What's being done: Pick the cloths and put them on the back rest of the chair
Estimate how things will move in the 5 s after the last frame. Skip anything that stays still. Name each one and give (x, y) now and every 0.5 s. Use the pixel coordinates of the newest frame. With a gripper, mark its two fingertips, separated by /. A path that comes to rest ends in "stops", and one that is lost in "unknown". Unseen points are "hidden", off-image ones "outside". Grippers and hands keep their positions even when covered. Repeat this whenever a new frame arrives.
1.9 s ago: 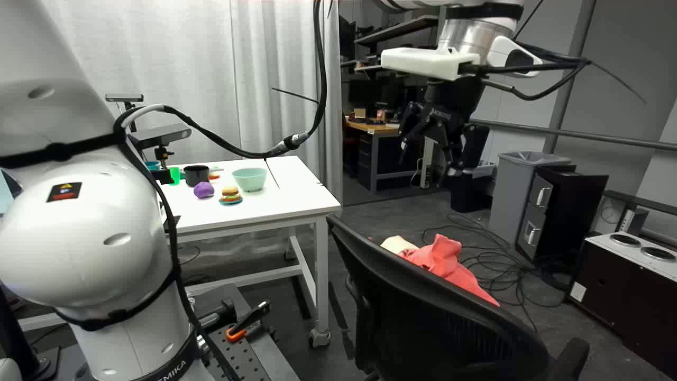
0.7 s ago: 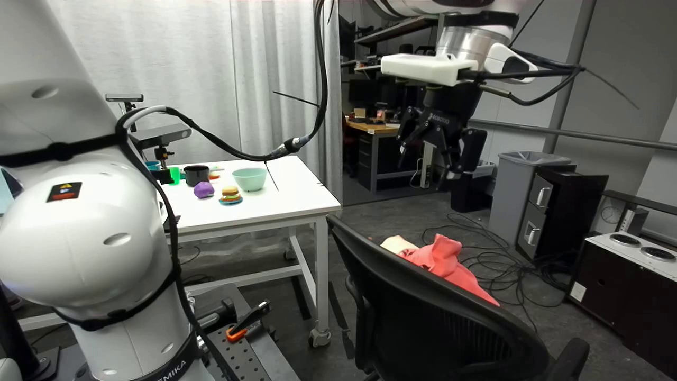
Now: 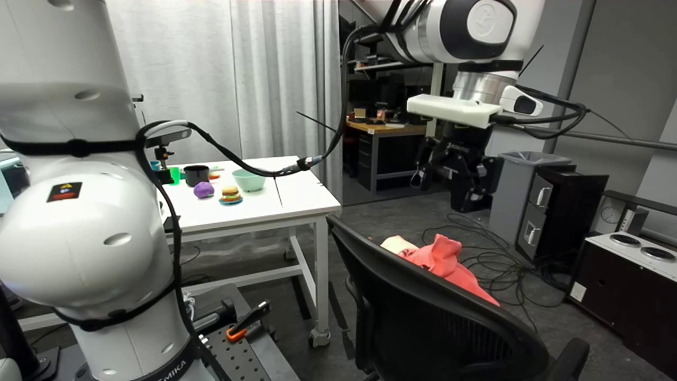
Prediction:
coral red shirt: (445, 275) (445, 275) (445, 275) (445, 275) (445, 275) (445, 275) (445, 274) (452, 269) (504, 267) (571, 265) (551, 242)
gripper: (465, 211)/(426, 193) (477, 221)/(436, 204) (473, 236)/(434, 218) (472, 235)/(433, 217) (469, 244)/(431, 227) (458, 258)/(427, 242) (442, 257)/(432, 251) (451, 245)/(450, 245) (522, 213)/(520, 213) (615, 164)/(612, 164) (607, 126)/(604, 126)

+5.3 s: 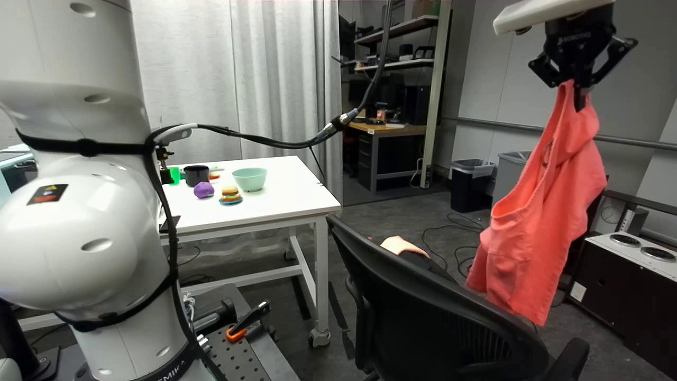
coral red shirt: (538, 226) (514, 214) (479, 193) (446, 212) (432, 281) (430, 318) stops
gripper: (580, 109)/(578, 109) (534, 84)/(532, 85) (483, 74)/(481, 75) (432, 105)/(429, 105) (430, 110)/(383, 119) (445, 102)/(367, 117) (454, 151)/(399, 147) (444, 194)/(406, 186) (431, 221)/(398, 211) (429, 243)/(398, 230) (426, 255)/(397, 241)

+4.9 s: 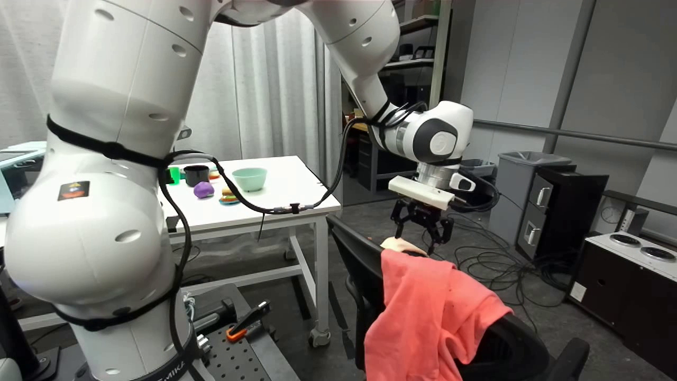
peach cloth with orange trim: (399, 250) (399, 250) (399, 249) (397, 237) (395, 225) (389, 216) (380, 210) (370, 204) (368, 212) (369, 227) (365, 237)
gripper: (429, 253)/(399, 239) (417, 258)/(393, 246) (410, 254)/(403, 250) (406, 244)/(405, 244) (400, 209)/(399, 209) (387, 173)/(386, 172) (368, 152)/(367, 151) (367, 160)/(365, 159) (373, 194)/(372, 193) (370, 226)/(369, 225) (354, 217)/(352, 216)

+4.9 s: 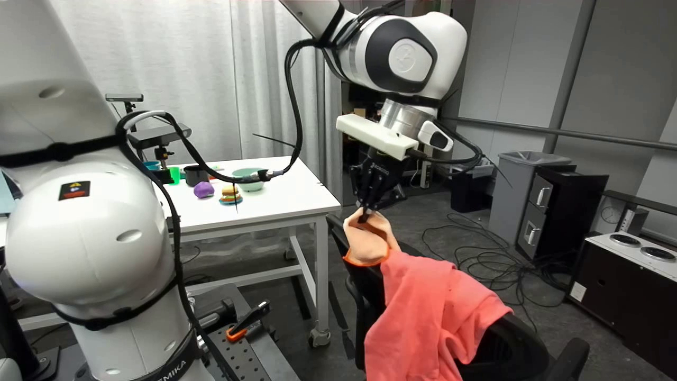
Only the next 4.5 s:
peach cloth with orange trim: (369, 238) (353, 233) (337, 228) (347, 238) (361, 246) (368, 242) stops
gripper: (361, 222)/(360, 221) (337, 198)/(336, 197) (336, 192)/(334, 191) (357, 209)/(355, 209) (381, 230)/(379, 229) (397, 236)/(386, 231) (406, 240)/(376, 226) (405, 214)/(368, 203) (386, 156)/(343, 150) (378, 125)/(331, 123)

